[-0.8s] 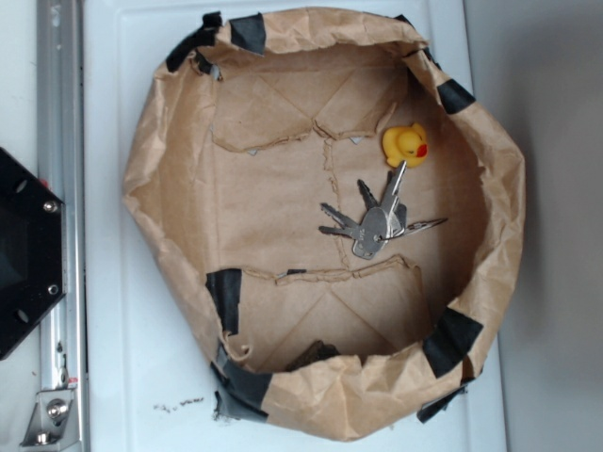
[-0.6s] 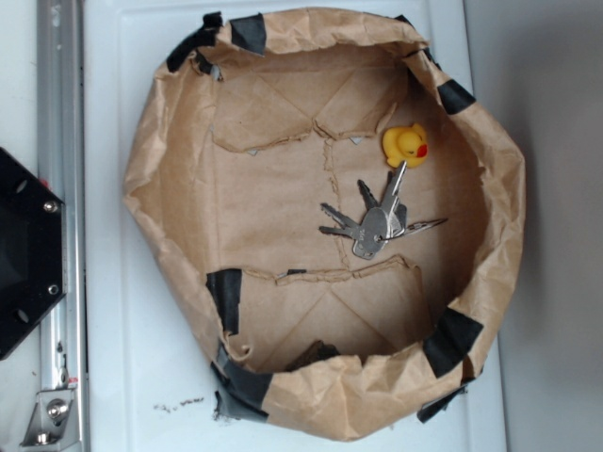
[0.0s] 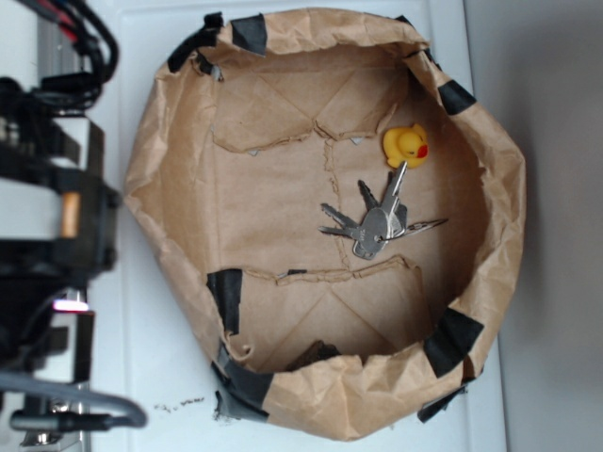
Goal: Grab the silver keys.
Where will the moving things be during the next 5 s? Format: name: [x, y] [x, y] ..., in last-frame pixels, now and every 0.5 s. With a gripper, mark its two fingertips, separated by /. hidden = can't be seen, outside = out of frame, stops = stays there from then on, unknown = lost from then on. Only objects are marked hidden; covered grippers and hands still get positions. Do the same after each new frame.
robot's right gripper: [90, 194]/[84, 331] [100, 194]/[94, 330] [322, 159]/[333, 266] [340, 161]/[340, 248] [340, 194]/[336, 279] [349, 209]/[353, 293] [386, 191]/[389, 275] [404, 200]/[409, 262] [411, 211]/[415, 238] [411, 215]/[414, 237] [376, 194]/[379, 222]

